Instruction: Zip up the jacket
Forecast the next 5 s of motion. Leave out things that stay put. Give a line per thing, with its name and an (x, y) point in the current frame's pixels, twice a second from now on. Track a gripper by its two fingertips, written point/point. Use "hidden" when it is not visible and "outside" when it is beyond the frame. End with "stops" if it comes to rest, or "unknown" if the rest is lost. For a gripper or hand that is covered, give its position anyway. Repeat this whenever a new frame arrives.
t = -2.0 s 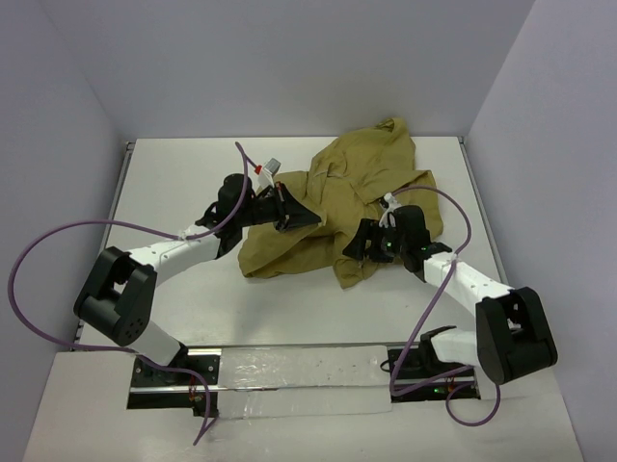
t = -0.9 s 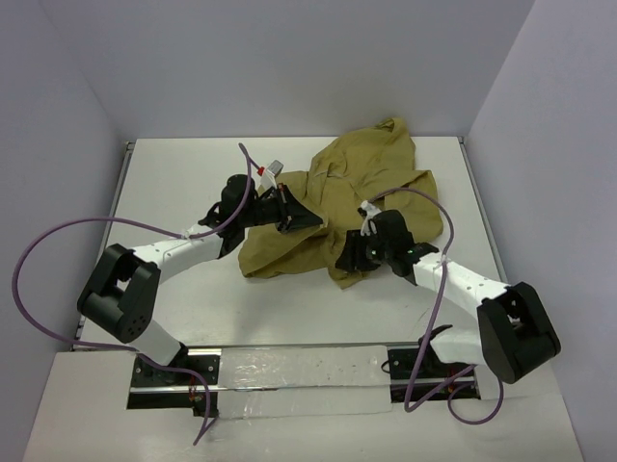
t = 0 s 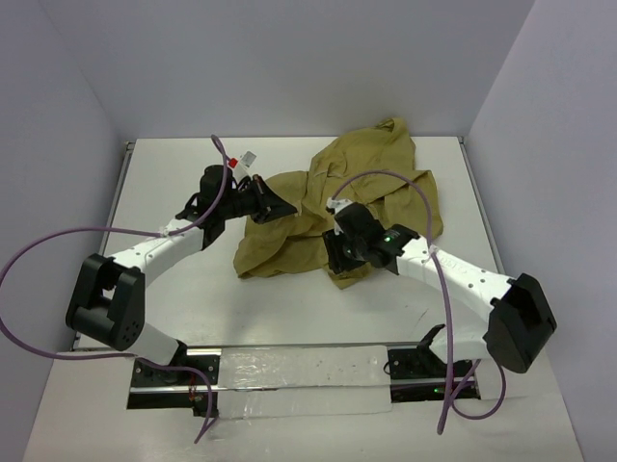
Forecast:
robot's left gripper: (296, 208)/(296, 208) (295, 209)/(295, 209) (295, 209)/(295, 209) (295, 209)/(295, 209) (295, 208)/(295, 208) (294, 208)/(294, 208) (286, 198)/(286, 198) (287, 195)/(287, 195) (287, 181)/(287, 181) (302, 193)/(302, 193) (306, 200)/(306, 200)
robot's right gripper: (330, 265)/(342, 261) (330, 273)/(341, 265) (332, 275)/(339, 271) (333, 275)/(340, 270) (335, 274)/(340, 270) (334, 273)/(334, 273) (328, 244)/(328, 244) (320, 217)/(320, 217) (319, 203)/(319, 203) (316, 203)/(316, 203) (315, 195)/(315, 195)

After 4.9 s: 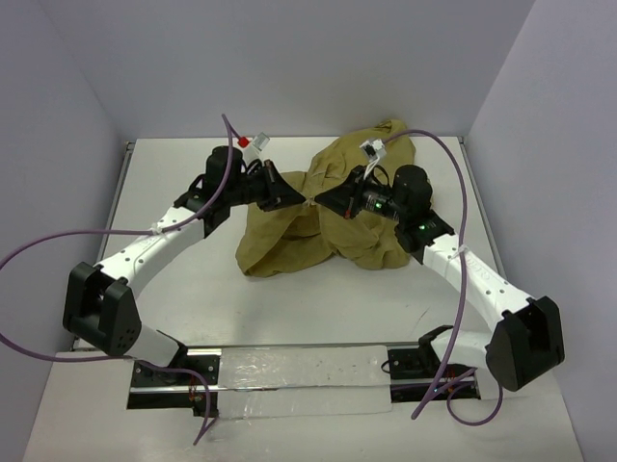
robot's left gripper: (305, 199)/(305, 199) (310, 204)/(310, 204) (303, 203)/(303, 203) (297, 196)/(297, 196) (286, 186)/(286, 186) (278, 182)/(278, 182) (285, 180)/(285, 180) (289, 183)/(289, 183) (291, 187)/(291, 187) stops

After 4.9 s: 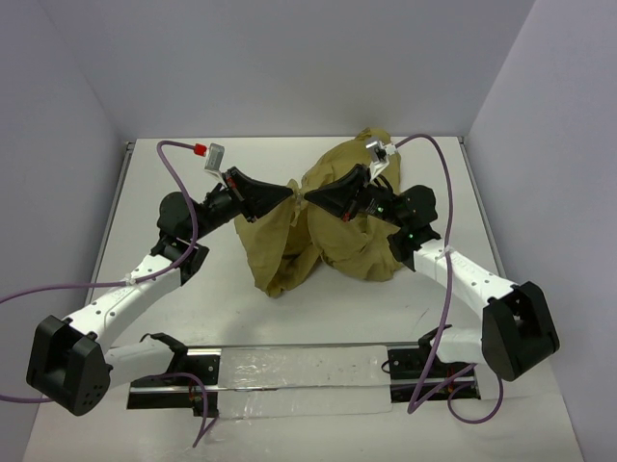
olive green jacket: (334, 211) (334, 211) (334, 211) (334, 212) (333, 213) (332, 216) (332, 217) (332, 218) (332, 218) (331, 220) (330, 223)
robot's left gripper: (291, 188)/(291, 188) (292, 188)/(292, 188) (293, 189)/(293, 189) (294, 191)/(294, 191) (296, 194)/(296, 194) (305, 202)/(305, 202) (311, 212)/(311, 212) (311, 215)/(311, 215) (311, 223)/(311, 223) (308, 243)/(308, 243) (303, 259)/(303, 259)
robot's right gripper: (305, 193)/(305, 193) (304, 192)/(304, 192) (305, 190)/(305, 190) (304, 185)/(304, 185) (304, 183)/(304, 183) (311, 198)/(311, 198) (314, 201)/(314, 201) (316, 202)/(316, 202) (315, 206)/(319, 203) (325, 225)/(336, 220) (326, 251)/(335, 237)

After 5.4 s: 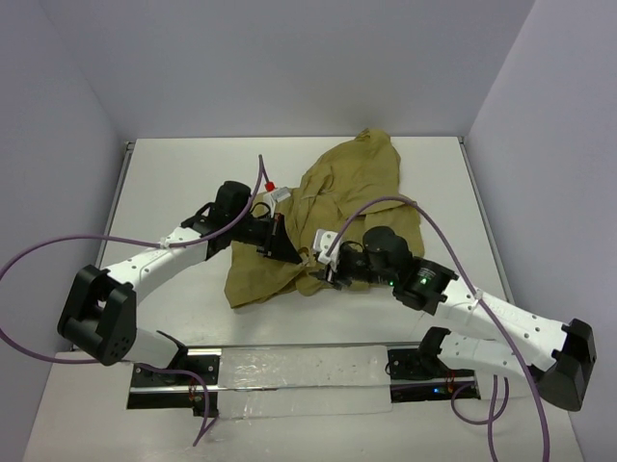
robot's left gripper: (302, 260)/(302, 260) (301, 262)/(301, 262) (301, 262)/(301, 262) (302, 263)/(302, 263) (302, 263)/(302, 263) (302, 263)/(302, 263) (302, 263)/(302, 263) (301, 261)/(301, 261) (301, 264)/(301, 264) (296, 261)/(297, 261) (272, 242)/(277, 240)
robot's right gripper: (309, 272)/(312, 256) (305, 274)/(307, 259) (303, 275)/(304, 262) (300, 273)/(301, 263) (298, 268)/(298, 264) (298, 261)/(298, 261) (297, 257)/(297, 257) (299, 251)/(299, 251) (302, 244)/(302, 244) (299, 242)/(299, 242) (291, 227)/(291, 227)

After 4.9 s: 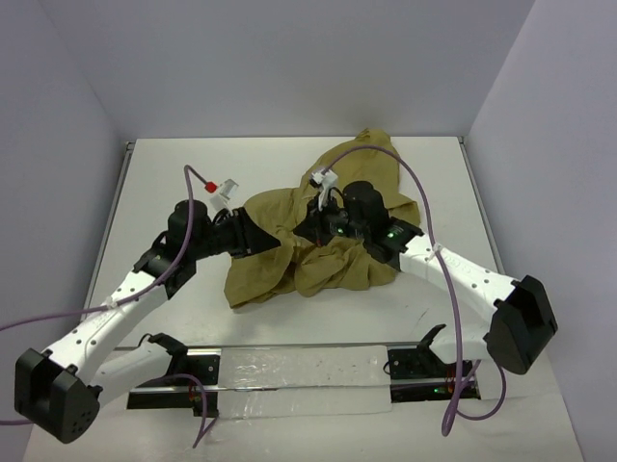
robot's left gripper: (276, 242)/(280, 241) (266, 246)/(273, 241) (253, 252)/(261, 243) (259, 254)/(265, 244) (263, 248)/(269, 235) (268, 243)/(273, 231) (271, 240)/(274, 232) (273, 238)/(275, 235) (274, 236)/(274, 236) (273, 237)/(273, 237) (278, 251)/(278, 251)
robot's right gripper: (294, 230)/(294, 230) (271, 233)/(271, 233) (271, 238)/(271, 238) (269, 225)/(269, 225) stops

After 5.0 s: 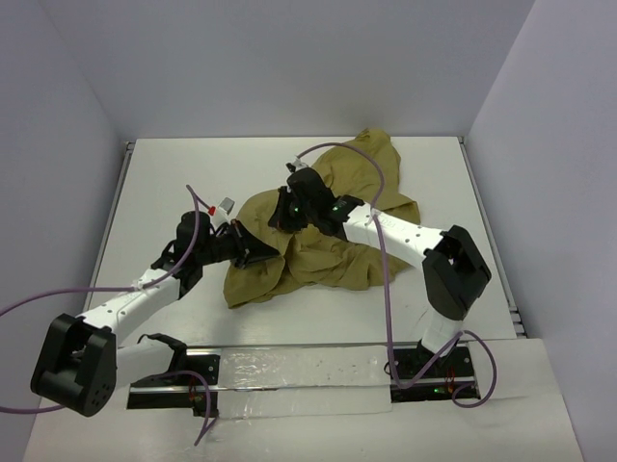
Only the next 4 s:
olive green jacket: (329, 222) (329, 222) (327, 223) (320, 223) (324, 221) (344, 206) (357, 209) (355, 214) (351, 213)
robot's left gripper: (278, 252)/(278, 252) (277, 261)/(277, 261) (274, 277)/(274, 277) (262, 292)/(262, 292) (254, 299)/(254, 299) (254, 284)/(254, 284) (269, 231)/(270, 231) (267, 231)/(279, 224) (260, 200)/(275, 194)
robot's right gripper: (271, 223)/(271, 223) (278, 227)/(278, 227) (288, 199)/(288, 199) (310, 158)/(310, 158) (356, 139)/(356, 139) (404, 124)/(404, 124) (391, 150)/(391, 150) (392, 161)/(420, 174) (414, 154)/(446, 171)

